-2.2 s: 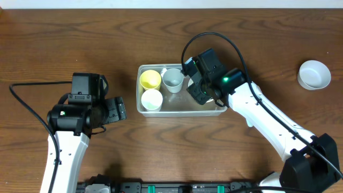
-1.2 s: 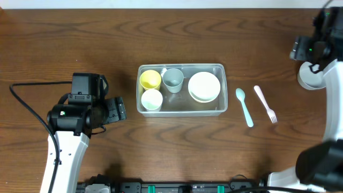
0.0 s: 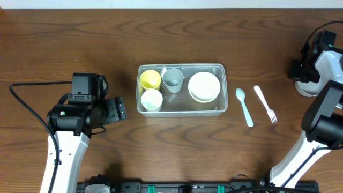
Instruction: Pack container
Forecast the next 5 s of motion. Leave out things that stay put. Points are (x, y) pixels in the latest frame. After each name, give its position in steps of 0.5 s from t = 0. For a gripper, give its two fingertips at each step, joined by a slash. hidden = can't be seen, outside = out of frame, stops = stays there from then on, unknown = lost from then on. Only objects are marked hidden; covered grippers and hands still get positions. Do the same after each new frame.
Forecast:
pale grey-blue bowl: (311, 82) (301, 65) hidden (206, 82) (205, 85) stops
robot's right gripper: (297, 78)/(297, 78) (285, 55)/(285, 55) (203, 68)/(203, 68) (198, 83)/(198, 83) (195, 89)/(198, 87) (191, 90)/(202, 83) (233, 57)/(257, 54) (271, 96)/(298, 99) (267, 107)/(296, 111) (264, 111)/(290, 110) (260, 119)/(284, 118)

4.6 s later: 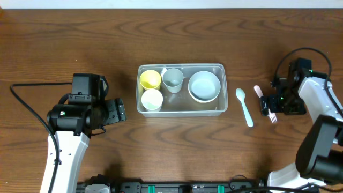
pale pink plastic fork: (266, 104) (266, 104) (266, 104) (267, 104) (269, 103) (264, 96) (255, 85) (246, 75) (204, 89) (192, 103) (190, 111)
robot's right gripper: (262, 114)/(288, 113) (260, 119)/(284, 118) (264, 117)/(281, 117) (266, 115)/(278, 115) (269, 113)/(275, 113) (269, 113)/(274, 113) (269, 110)/(274, 111) (254, 80)/(260, 79) (204, 99)/(206, 93) (201, 105)/(202, 99) (200, 110)/(204, 97)

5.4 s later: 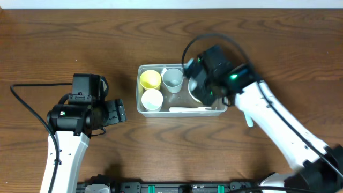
mint plastic spoon: (244, 107) (244, 107) (244, 107) (244, 107) (244, 107) (244, 107) (244, 107) (243, 106) (241, 100) stops
robot's right gripper: (197, 91)/(208, 79) (244, 66)/(267, 64) (236, 89)/(255, 87) (229, 98)/(246, 93) (229, 100)/(246, 96) (232, 101)/(247, 98) (235, 100)/(244, 98) (236, 99)/(243, 98) (237, 97)/(241, 96) (240, 80)/(247, 79) (234, 79)/(248, 77)

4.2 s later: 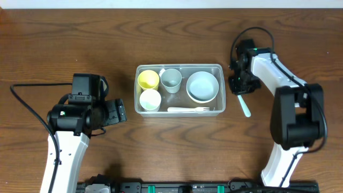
robot's right gripper: (237, 93)/(241, 92) (237, 78)/(250, 75) (232, 86)/(245, 83) (231, 88)/(243, 85) (230, 89)/(242, 86) (232, 87)/(239, 86) (232, 87)/(239, 86) (240, 71)/(248, 69) (193, 86)/(197, 79) (181, 98)/(183, 91) (179, 98)/(183, 89)

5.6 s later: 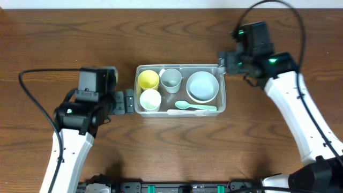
robot's left gripper: (103, 98)/(132, 96) (108, 96)/(135, 98) (92, 102)/(125, 104) (86, 136)/(118, 137) stops
robot's right gripper: (221, 59)/(249, 57) (252, 67)/(281, 72) (262, 80)/(295, 87) (263, 124)/(293, 134) (265, 124)/(294, 135) (265, 124)/(294, 135) (254, 112)/(286, 110) (251, 103)/(285, 99) (244, 109)/(274, 106) stops

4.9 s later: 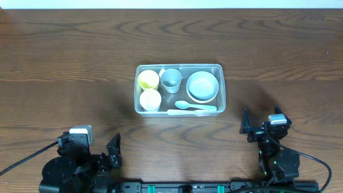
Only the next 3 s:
robot's left gripper: (87, 136)/(118, 135) (84, 142)/(115, 139) (92, 114)/(120, 113) (92, 110)/(120, 108) stops

